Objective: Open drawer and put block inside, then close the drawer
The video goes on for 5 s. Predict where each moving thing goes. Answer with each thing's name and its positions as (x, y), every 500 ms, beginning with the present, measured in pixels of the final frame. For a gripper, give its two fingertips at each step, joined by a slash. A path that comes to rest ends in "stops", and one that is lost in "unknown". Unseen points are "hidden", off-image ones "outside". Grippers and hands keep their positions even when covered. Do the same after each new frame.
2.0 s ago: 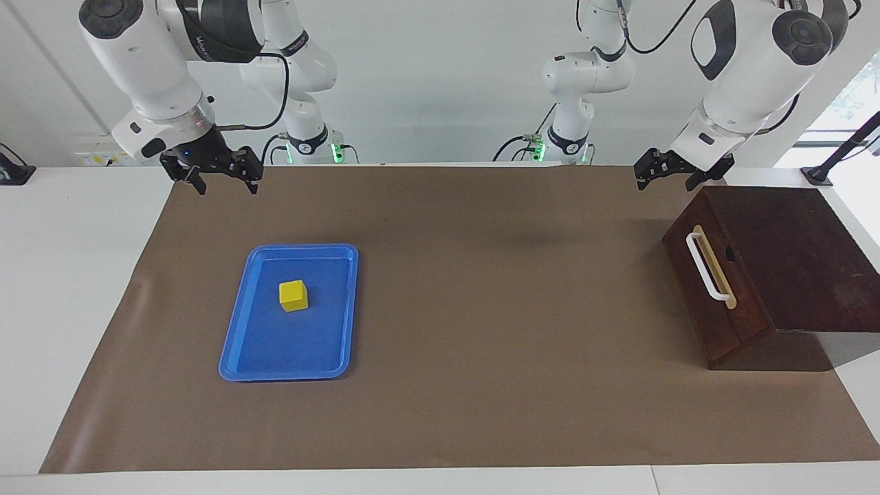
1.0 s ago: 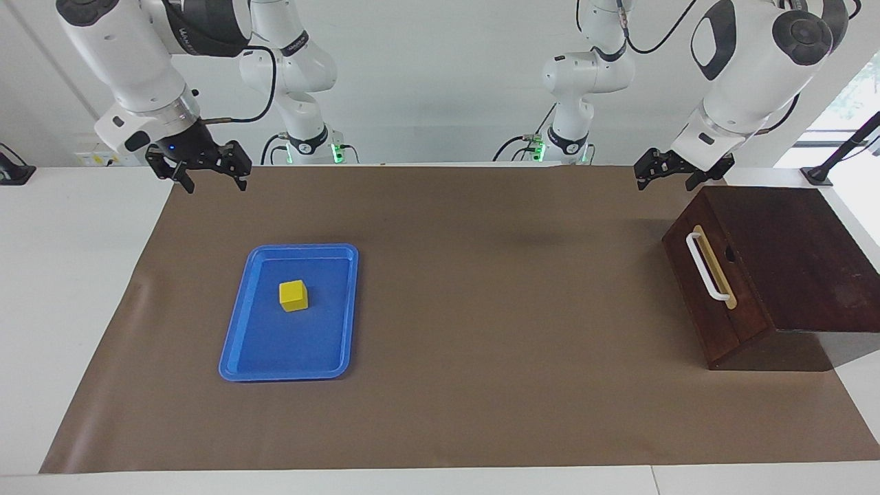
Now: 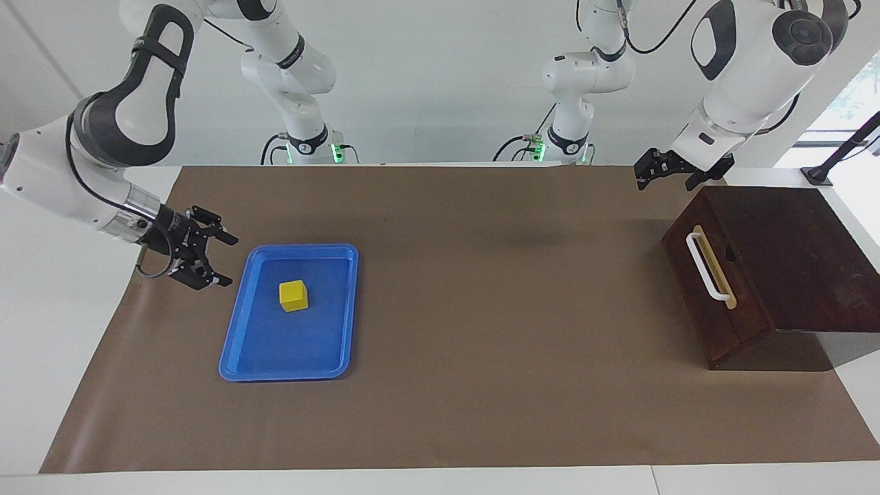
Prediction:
yellow block: (293, 296) (293, 296) (293, 296) (293, 296) (293, 296) (293, 296) (293, 295) (295, 293) (299, 293) (330, 296) (381, 293)
wooden drawer with white handle: (774, 271) (774, 271) (774, 271) (774, 271) (765, 272) (742, 272) (709, 272) (696, 273) stops
robot's left gripper: (643, 186)/(687, 186) (656, 193)/(701, 191) (674, 241)/(723, 235) (664, 274)/(708, 265) (658, 280)/(700, 272) (615, 284)/(657, 278) (599, 283)/(641, 277) (584, 280)/(625, 274) (588, 276)/(630, 269) (603, 264)/(647, 253) (595, 261)/(620, 231)
robot's right gripper: (235, 244)/(230, 282) (259, 257)/(261, 290) (266, 272)/(266, 304) (275, 280)/(275, 313) (283, 282)/(282, 314) (285, 283)/(285, 315) (289, 285)/(288, 313) (292, 289)/(292, 308) (295, 291)/(296, 309) (318, 294)/(319, 314) (382, 289)/(382, 310)

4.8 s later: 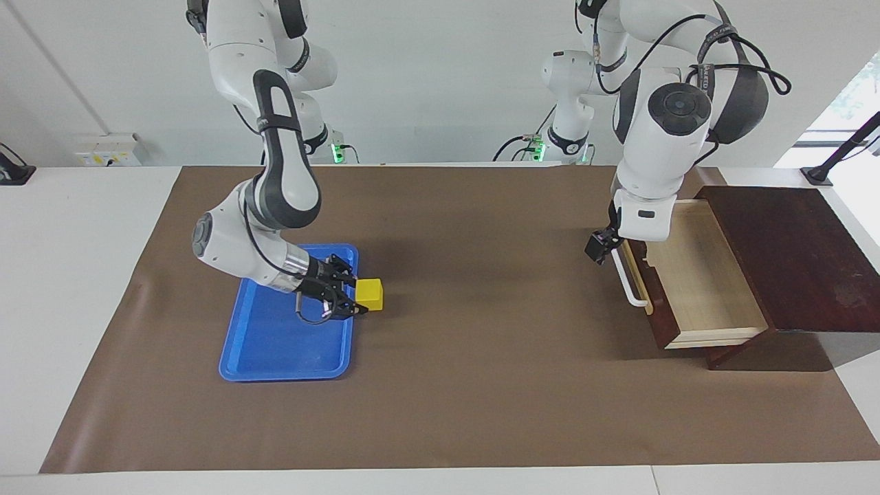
yellow block: (369, 294) (401, 290) (449, 276) (477, 268) (476, 269) (474, 271) (474, 271) (491, 267) (564, 257) (663, 250) (691, 247)
robot's left gripper: (601, 260)/(637, 237) (578, 272)/(581, 235) (512, 287)/(506, 250) (490, 293)/(484, 258) (490, 292)/(485, 260) (486, 286)/(483, 265) (486, 286)/(483, 265) (490, 285)/(487, 264) (575, 271)/(569, 248) (686, 265)/(676, 242) (709, 263)/(696, 243)
robot's right gripper: (362, 290)/(363, 311) (406, 285)/(407, 306) (463, 267)/(466, 288) (472, 263)/(475, 284) (472, 264)/(475, 284) (470, 266)/(473, 287) (470, 266)/(473, 287) (469, 260)/(473, 291) (446, 265)/(448, 301) (343, 235)/(362, 263) (227, 195)/(263, 209)

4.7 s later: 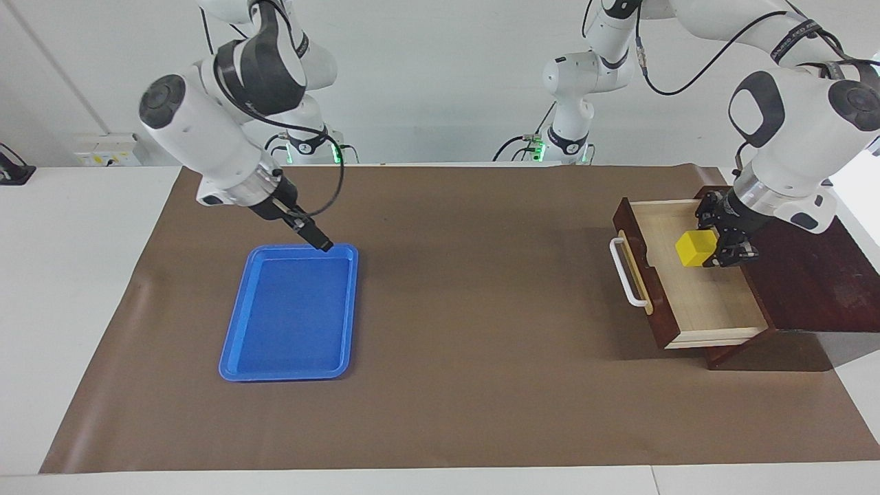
yellow block: (696, 247) (687, 247) (678, 247) (670, 251) (668, 252) (668, 252) (668, 252) (675, 251) (693, 250) hidden hidden
wooden drawer with white handle: (693, 274) (693, 274) (693, 274) (693, 274) (693, 274) (693, 274) (693, 274) (699, 273) (726, 271) (762, 271) (774, 271)
robot's left gripper: (714, 264)/(702, 241) (706, 259)/(692, 240) (683, 263)/(671, 243) (685, 265)/(670, 238) (671, 257)/(651, 223) (614, 263)/(602, 229) (633, 266)/(621, 232) (648, 266)/(636, 232) (678, 265)/(663, 231) (719, 259)/(701, 226) (723, 258)/(706, 225)
robot's right gripper: (279, 215)/(306, 237) (203, 192)/(247, 200) (201, 198)/(249, 198) stops

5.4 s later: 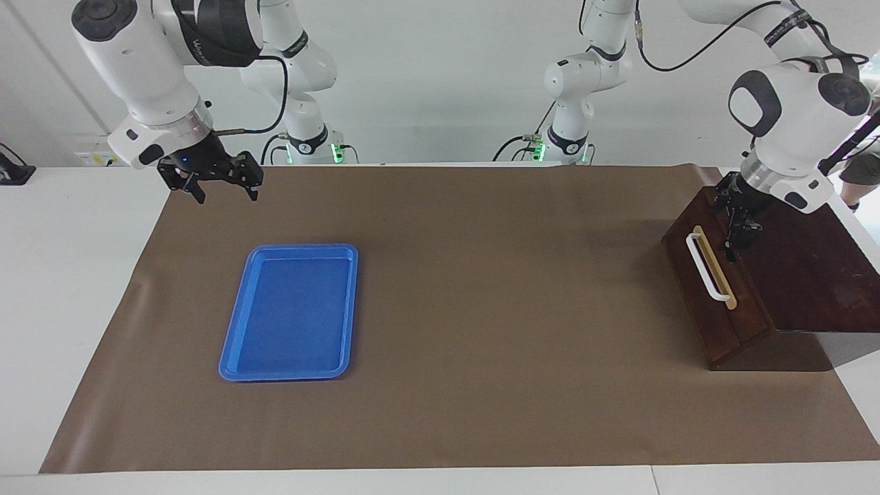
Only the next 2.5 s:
robot's left gripper: (723, 240)/(719, 206) (663, 223)/(691, 200) (657, 204)/(696, 194) (652, 196)/(694, 191) stops

